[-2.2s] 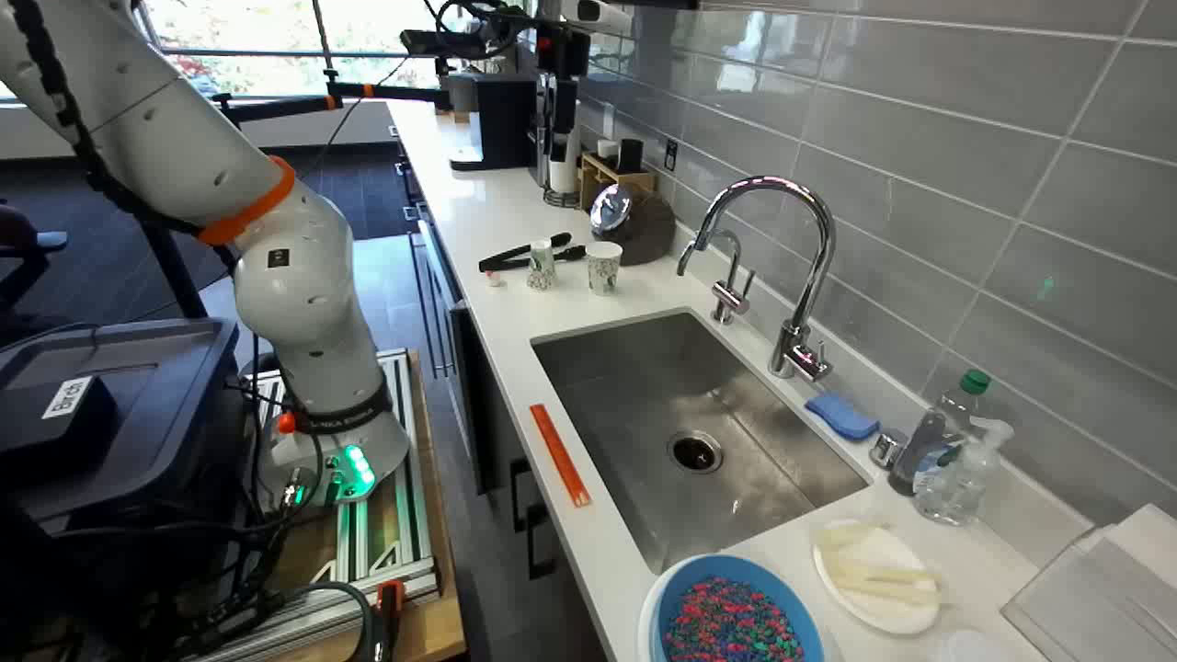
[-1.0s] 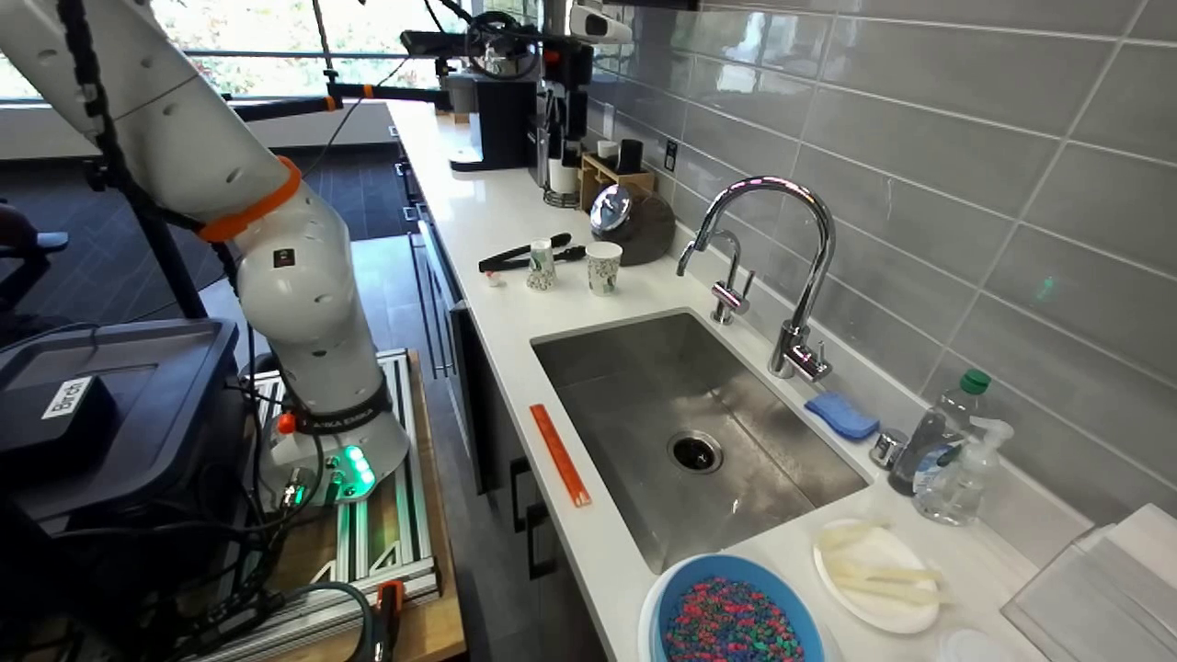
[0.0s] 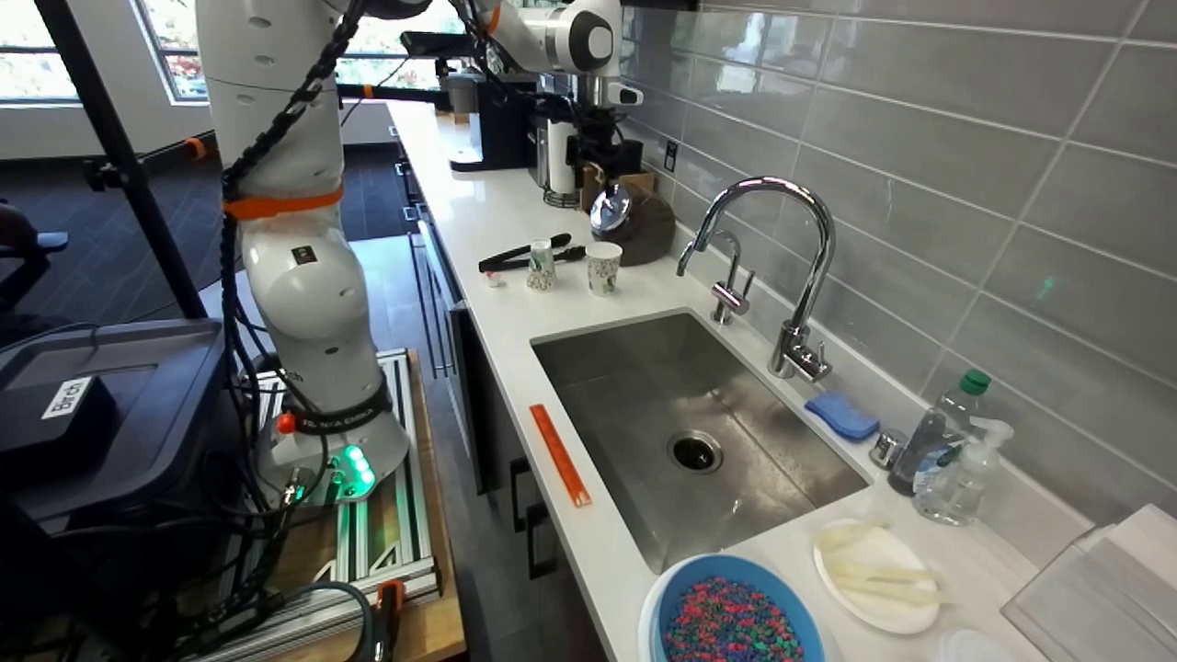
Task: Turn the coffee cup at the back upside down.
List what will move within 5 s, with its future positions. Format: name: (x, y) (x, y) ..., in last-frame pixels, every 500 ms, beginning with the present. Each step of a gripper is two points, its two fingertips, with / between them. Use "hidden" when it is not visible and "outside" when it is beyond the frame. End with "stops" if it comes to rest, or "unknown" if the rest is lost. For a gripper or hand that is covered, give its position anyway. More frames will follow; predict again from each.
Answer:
large patterned paper cup: (603, 267) (603, 267) (603, 267) (603, 267) (602, 267) (602, 267) (601, 267) (596, 269) (587, 269) (580, 274) (571, 280)
gripper: (611, 196)/(582, 189) (612, 198)/(583, 190) (619, 224)/(592, 214) (623, 251)/(599, 241) (616, 259)/(593, 248) (616, 263)/(595, 251) (614, 267)/(593, 255) (609, 269)/(587, 258) (601, 276)/(578, 264) (589, 282)/(567, 271) (586, 286)/(562, 275)

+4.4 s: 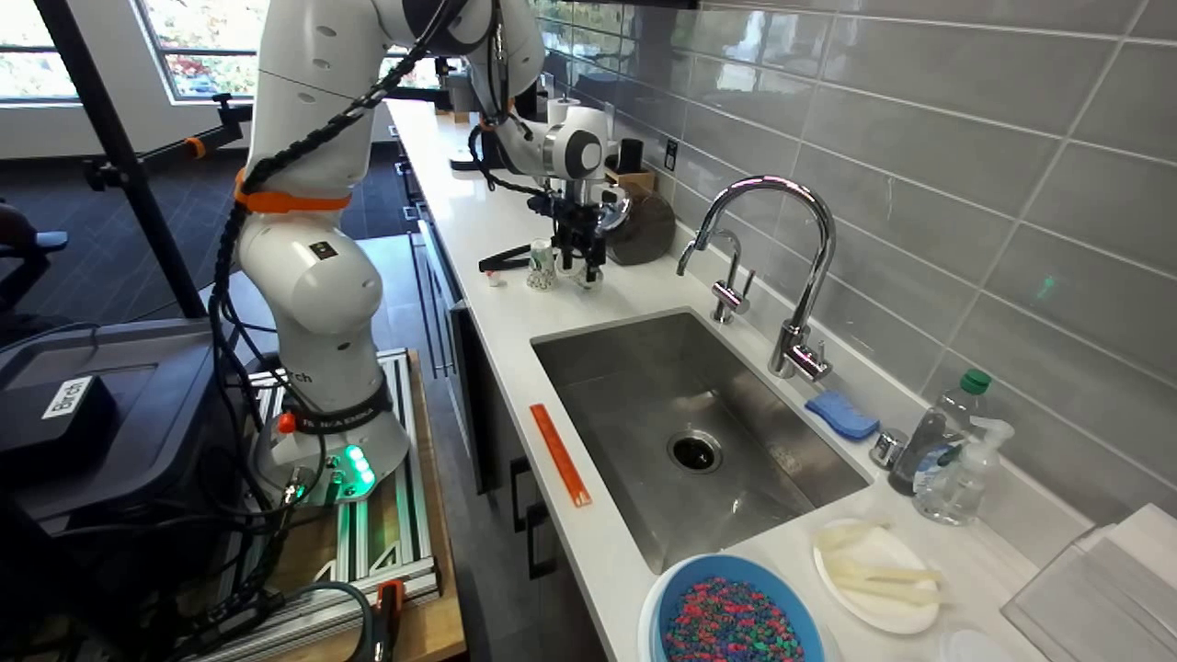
gripper: (591, 281)/(569, 270) (586, 285)/(563, 274) (586, 285)/(562, 275) (603, 263)/(575, 253) (609, 253)/(579, 244) (601, 254)/(569, 246) (600, 255)/(568, 246) (598, 261)/(567, 253) (594, 270)/(563, 261) (587, 278)/(557, 269) (580, 279)/(562, 273)

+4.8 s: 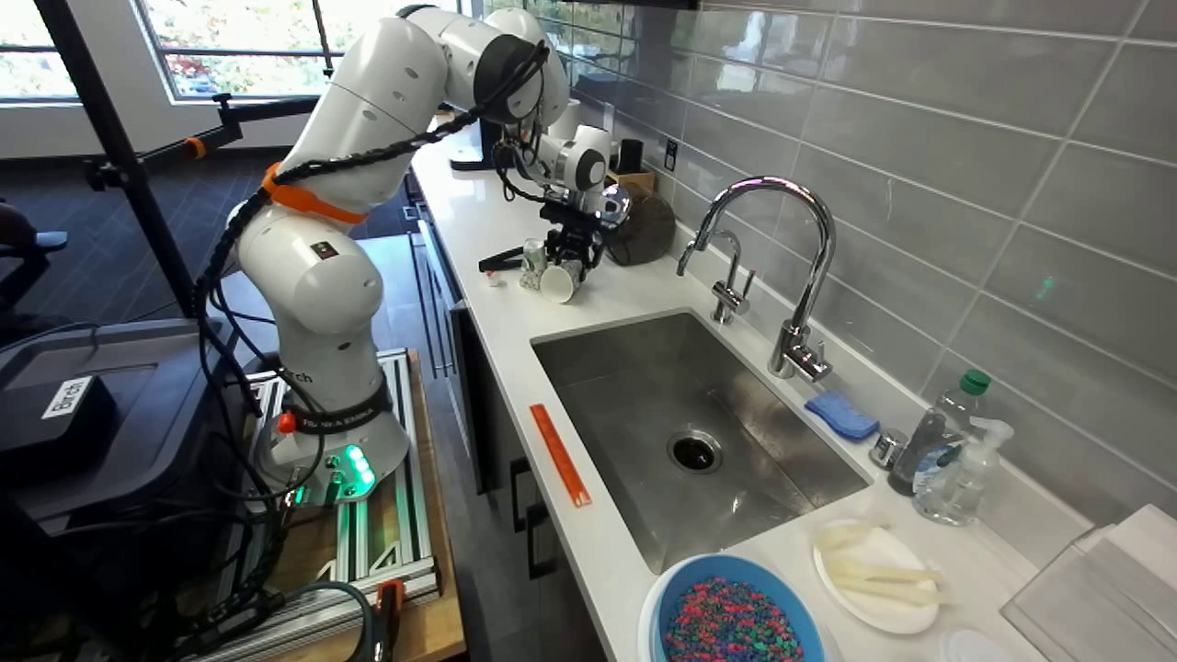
large patterned paper cup: (561, 279) (568, 272) (575, 264) (582, 255) (584, 246) (586, 236) (585, 229) (585, 231) (582, 260) (577, 269) (576, 270)
gripper: (583, 280)/(560, 273) (582, 276)/(565, 271) (594, 263)/(575, 257) (603, 252)/(585, 245) (606, 246)/(588, 239) (611, 238)/(592, 231) (613, 232)/(594, 224) (612, 231)/(592, 224) (614, 233)/(586, 223) (610, 239)/(581, 228) (600, 247)/(571, 237)

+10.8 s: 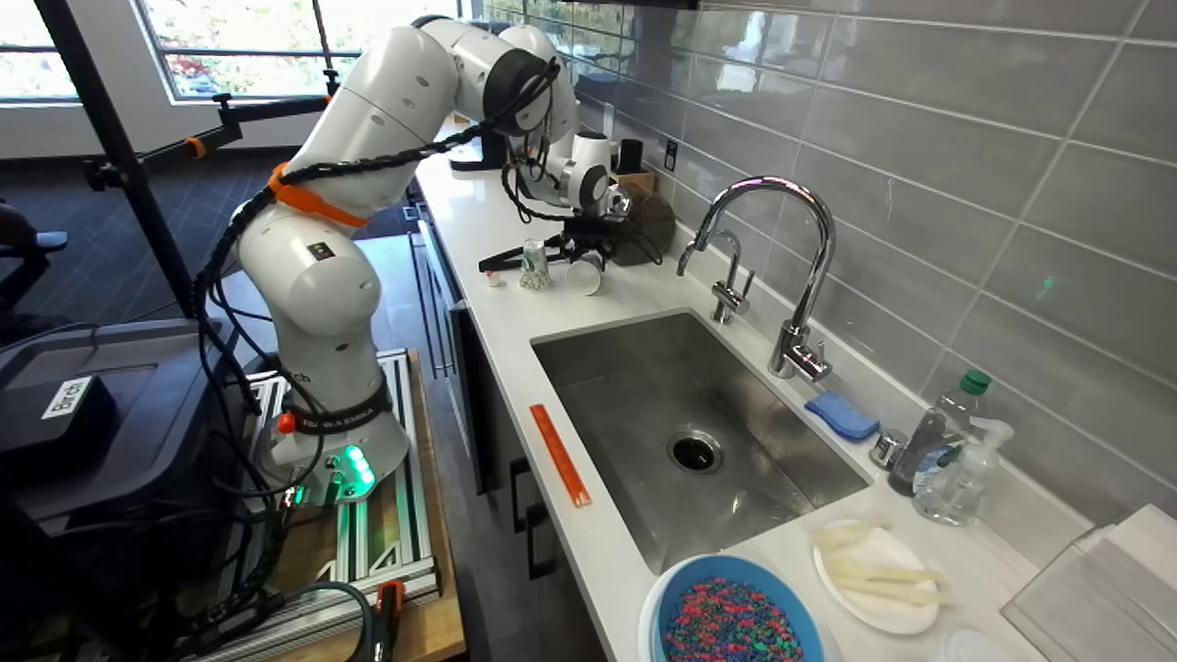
large patterned paper cup: (585, 274) (588, 268) (591, 263) (593, 258) (594, 250) (596, 236) (595, 232) (594, 234) (595, 238) (597, 246) (600, 255)
gripper: (603, 269)/(574, 269) (599, 264)/(579, 263) (612, 254)/(593, 251) (618, 250)/(599, 246) (618, 242)/(599, 237) (623, 224)/(604, 219) stops

